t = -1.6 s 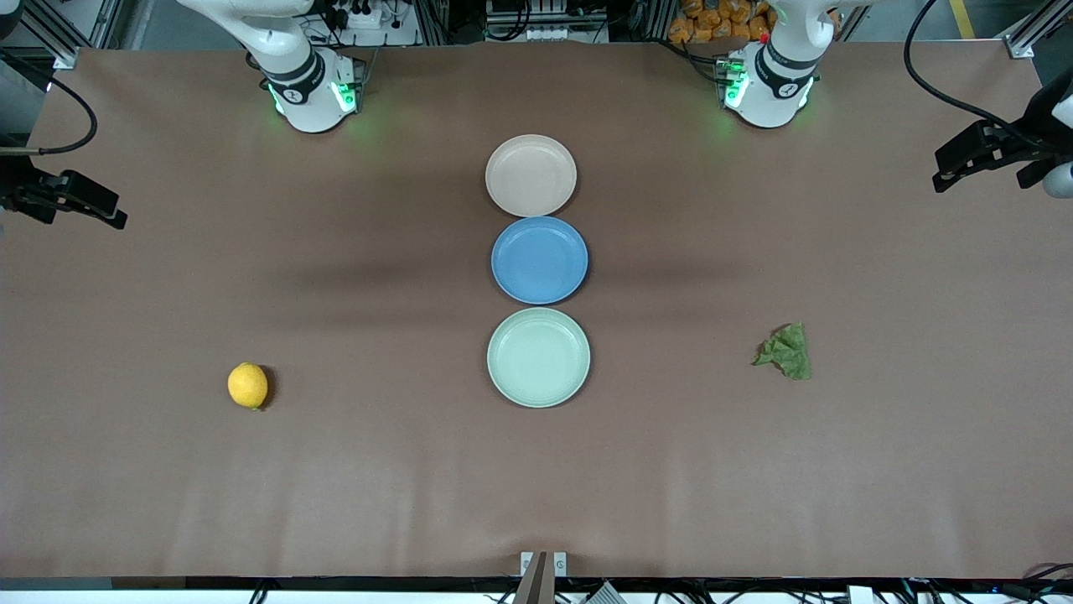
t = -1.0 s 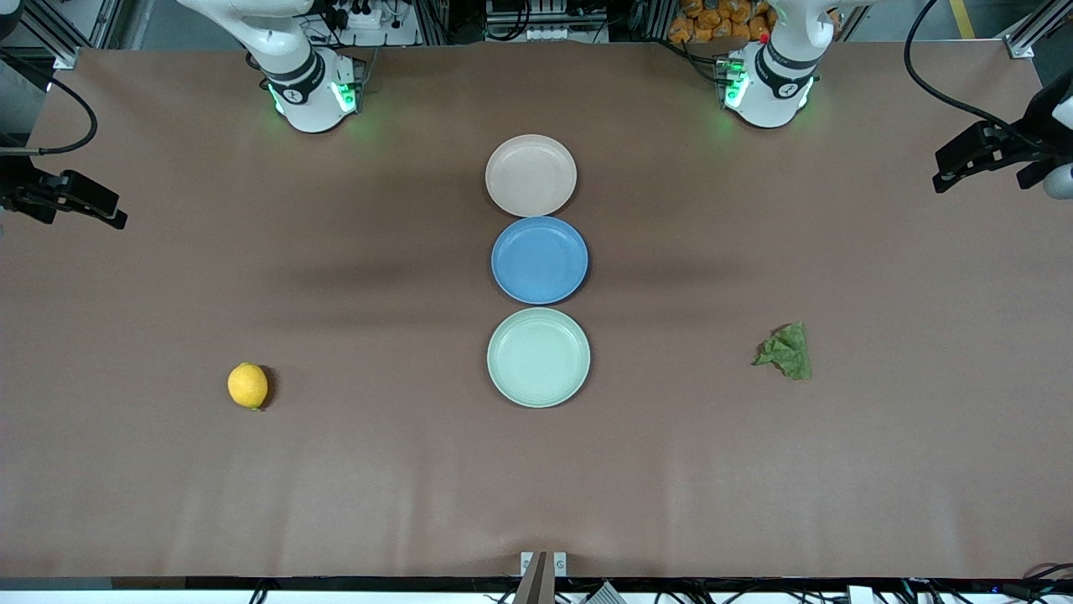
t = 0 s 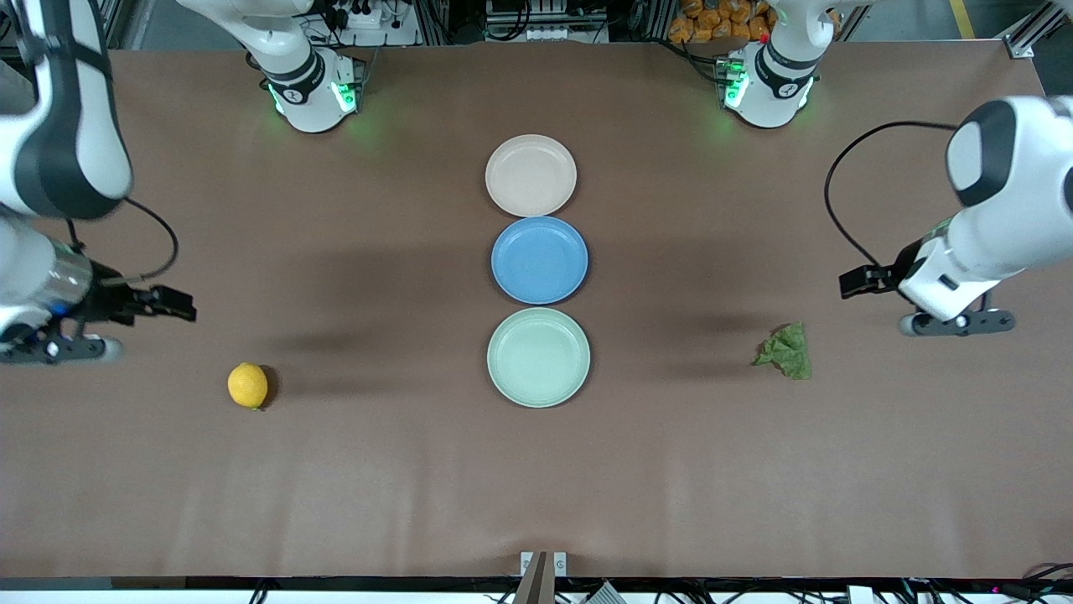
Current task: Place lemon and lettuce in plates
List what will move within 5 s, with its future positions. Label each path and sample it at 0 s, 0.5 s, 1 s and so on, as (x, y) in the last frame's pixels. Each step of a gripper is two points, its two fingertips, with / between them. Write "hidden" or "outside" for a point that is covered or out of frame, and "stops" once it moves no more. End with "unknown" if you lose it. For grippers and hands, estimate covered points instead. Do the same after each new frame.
yellow lemon: (248, 386) (248, 386) (248, 386) (248, 386) (246, 387) (244, 387) (260, 375) (289, 344) (338, 310) (390, 278) (441, 245)
green lettuce leaf: (785, 351) (785, 351) (785, 351) (785, 351) (780, 357) (772, 366) (755, 380) (712, 386) (653, 380) (593, 374) (537, 367)
robot's left gripper: (845, 294)/(901, 291) (813, 311)/(862, 308) (788, 327)/(833, 325) (774, 345)/(814, 344) (777, 349)/(800, 348) (778, 359)/(780, 359) (764, 375)/(766, 376) (722, 377)/(724, 377) (638, 365)/(640, 365) (568, 360)/(569, 360) (540, 357)/(541, 357)
robot's right gripper: (135, 317)/(191, 314) (182, 371)/(231, 366) (210, 388)/(256, 384) (214, 390)/(259, 386) (225, 390)/(267, 387) (232, 390)/(263, 388) (248, 381)/(279, 379) (278, 349)/(308, 348) (307, 312)/(337, 313) (377, 285)/(407, 289) (426, 237)/(456, 244)

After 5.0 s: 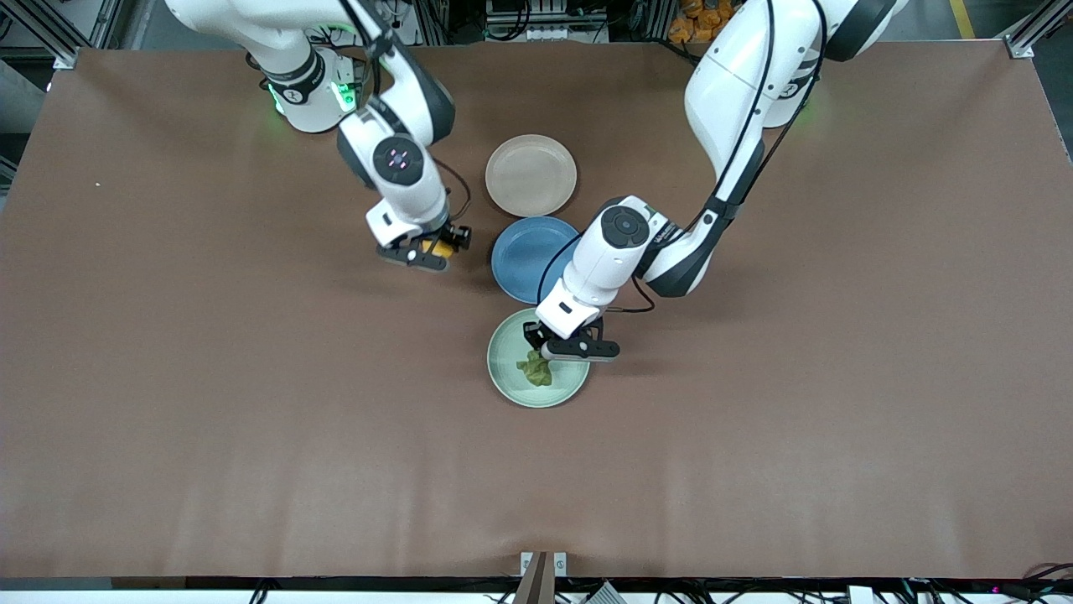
yellow lemon: (439, 247) (476, 219) (512, 191) (534, 180) (543, 188) (555, 190) stops
robot's left gripper: (540, 357)/(541, 357) (532, 359)/(552, 359) (543, 363)/(590, 361) (602, 357)/(654, 351) (672, 329)/(728, 319) (749, 311)/(809, 299) (815, 280)/(881, 269) (847, 246)/(916, 237) (879, 216)/(949, 206) (910, 217)/(980, 203) (936, 210)/(1007, 197)
robot's right gripper: (425, 240)/(455, 247) (460, 189)/(491, 199) (503, 158)/(532, 170) (532, 172)/(558, 186) (521, 166)/(556, 186) (488, 209)/(527, 227) (406, 280)/(449, 294) (325, 317)/(371, 327) (238, 332)/(283, 341) (220, 328)/(265, 337) (242, 293)/(287, 303)

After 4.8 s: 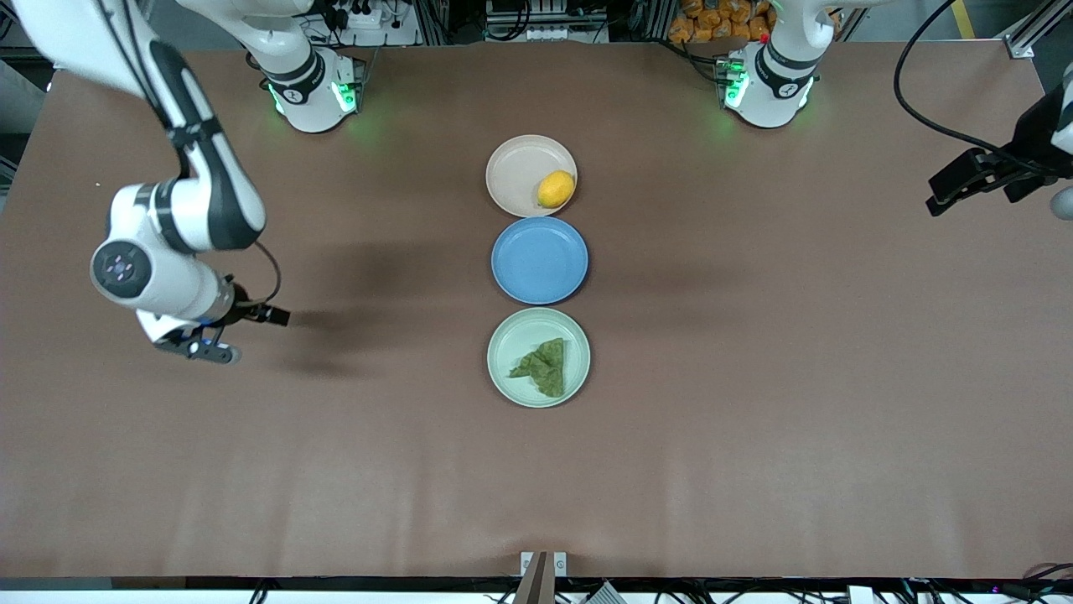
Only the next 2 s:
robot's right gripper: (236, 310)/(282, 319) (238, 275)/(284, 285) (215, 266)/(264, 276) (155, 235)/(215, 241) (80, 203)/(149, 204)

